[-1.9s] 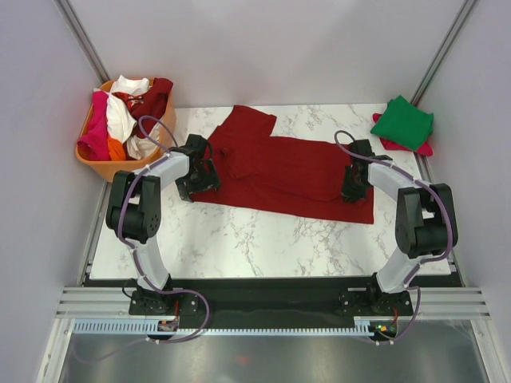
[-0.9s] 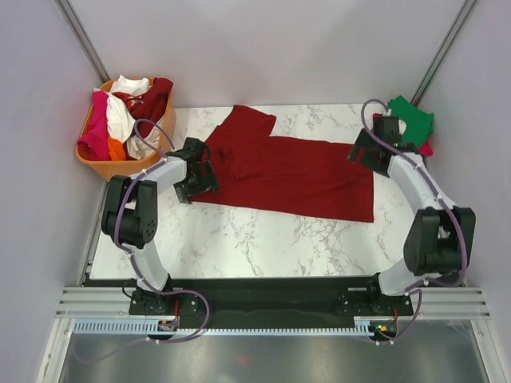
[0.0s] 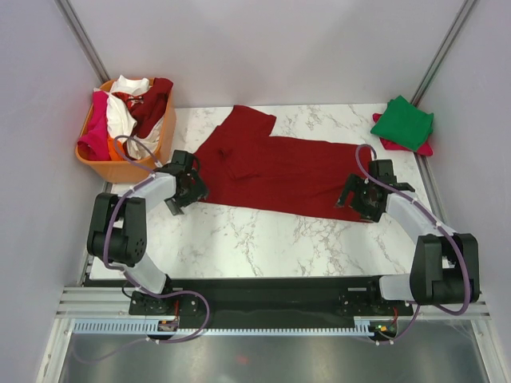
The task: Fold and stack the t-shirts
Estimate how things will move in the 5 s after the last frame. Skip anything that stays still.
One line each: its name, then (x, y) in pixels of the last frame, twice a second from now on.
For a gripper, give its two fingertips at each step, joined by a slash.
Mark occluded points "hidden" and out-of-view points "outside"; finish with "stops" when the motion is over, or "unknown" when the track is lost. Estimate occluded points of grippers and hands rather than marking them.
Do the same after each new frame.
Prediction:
dark red t-shirt: (280, 172) (280, 172) (280, 172) (280, 172) (282, 182) (280, 198) stops
robot's left gripper: (183, 211)/(204, 198) (195, 194)/(197, 193) (200, 193)/(200, 193) (200, 196)/(200, 196) (201, 208)/(201, 208) (200, 244)/(218, 231) (201, 224)/(212, 218) (201, 243)/(206, 240) (202, 242)/(207, 239) (205, 241)/(205, 241) (204, 244)/(204, 244)
robot's right gripper: (336, 205)/(358, 216) (334, 214)/(356, 226) (348, 215)/(369, 230) (361, 216)/(364, 218) (377, 217)/(377, 217) (364, 209)/(382, 229) (270, 190)/(291, 195) (213, 201)/(229, 200) (216, 198)/(231, 193) (225, 194)/(228, 193) (229, 180)/(232, 178)

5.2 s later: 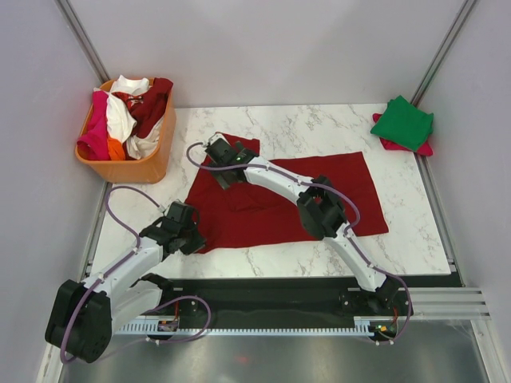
robot's left gripper: (204, 244)/(204, 244) (204, 245)/(204, 245) (203, 246)/(203, 246) (203, 246)/(203, 246) (203, 246)/(203, 246) (202, 246)/(204, 245) (195, 192)/(217, 181) (198, 125)/(217, 119) (212, 141)/(227, 136) (223, 143)/(223, 143) (220, 138)/(220, 138)
robot's right gripper: (230, 179)/(249, 165) (239, 186)/(257, 175) (231, 214)/(245, 203) (239, 208)/(239, 208) (248, 192)/(248, 192) (258, 181)/(278, 171) (307, 161)/(333, 160) (324, 183)/(349, 188) (330, 180)/(356, 184) (327, 181)/(353, 187) (345, 156)/(365, 164)

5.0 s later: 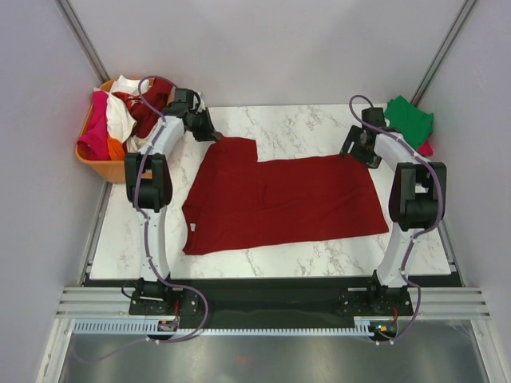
robot's left gripper: (220, 139)/(220, 139) (222, 137)/(222, 137) (223, 137)/(223, 137) (222, 121)/(222, 121) (221, 129)/(221, 129) (212, 144)/(212, 144) (203, 180)/(203, 180) (198, 208)/(198, 208) (179, 216)/(203, 209) (186, 223)/(205, 218) (209, 182)/(209, 182)
robot's right gripper: (344, 157)/(365, 166) (352, 148)/(370, 155) (357, 153)/(363, 155) (359, 153)/(359, 153) (360, 151)/(360, 151) (363, 156)/(363, 156) (370, 180)/(370, 180) (371, 202)/(373, 203) (364, 198)/(386, 213) (346, 196)/(368, 208) (325, 206)/(347, 215)

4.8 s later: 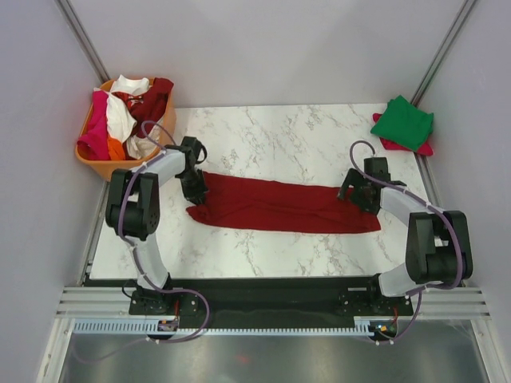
dark red t-shirt: (281, 205) (266, 189) (266, 189) (266, 189) (266, 189) (259, 198) (252, 205) (253, 206) (253, 206) (257, 206) (259, 207)
robot's left gripper: (202, 206)/(203, 206) (232, 131)/(249, 122) (217, 91)/(240, 85) (204, 133)/(230, 129) (197, 174)/(223, 171) (197, 200)/(221, 197) (204, 232)/(228, 229) (208, 267)/(232, 269) (209, 270)/(233, 268) (212, 284)/(232, 282) (227, 281)/(244, 280)
robot's right gripper: (338, 198)/(360, 208) (271, 246)/(295, 246) (279, 206)/(307, 204) (308, 239)/(329, 238) (303, 256)/(311, 256) (292, 263)/(292, 263) (252, 285)/(274, 279) (263, 282)/(283, 277) (266, 282)/(266, 282) (282, 279)/(282, 279) (284, 283)/(284, 283)

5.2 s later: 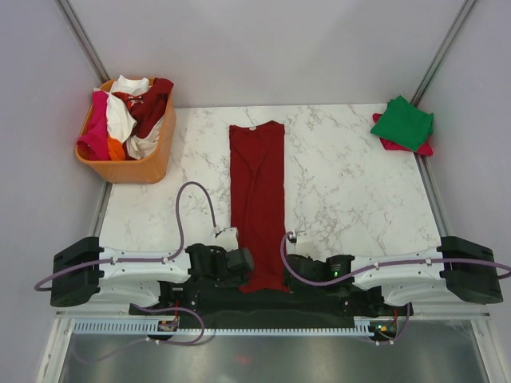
dark red t-shirt: (259, 207) (259, 206) (259, 199) (258, 178) (258, 178) (258, 177) (258, 177) (258, 177) (258, 177) (255, 176) (252, 176)
robot's left gripper: (233, 280)/(247, 279) (248, 280)/(248, 280) (253, 261)/(253, 261) (240, 213)/(240, 213) (240, 187)/(240, 187) (231, 180)/(245, 175) (219, 150)/(240, 141) (232, 177)/(254, 171) (236, 179)/(256, 174) (248, 176)/(248, 176) (237, 174)/(237, 174)
robot's right gripper: (284, 282)/(284, 282) (287, 283)/(287, 283) (285, 256)/(285, 256) (291, 209)/(291, 209) (288, 185)/(288, 185) (280, 172)/(290, 172) (290, 131)/(313, 133) (290, 176)/(312, 177) (297, 171)/(320, 171) (299, 176)/(322, 175) (300, 177)/(323, 176)

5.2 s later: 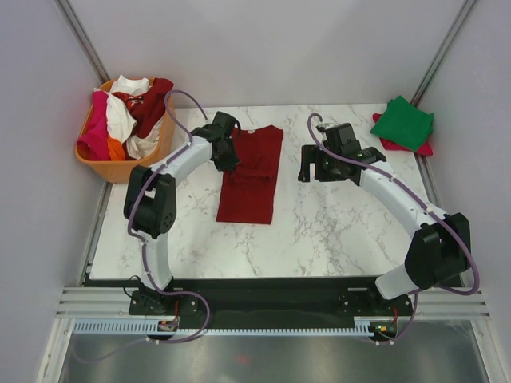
robot's left gripper: (234, 169)/(234, 169) (226, 178)/(247, 171) (206, 156)/(230, 147) (187, 202)/(212, 196) (187, 212)/(211, 206) (206, 215)/(226, 207) (209, 216)/(227, 209) (216, 210)/(223, 207) (222, 215)/(222, 215) (227, 228)/(227, 228) (233, 188)/(233, 188)
robot's right gripper: (300, 178)/(323, 177) (297, 180)/(318, 179) (246, 200)/(260, 195) (234, 185)/(248, 181) (266, 136)/(283, 136) (262, 204)/(280, 205) (254, 216)/(267, 217) (258, 219)/(262, 219) (267, 224)/(267, 224) (279, 233)/(279, 233) (281, 190)/(281, 190)

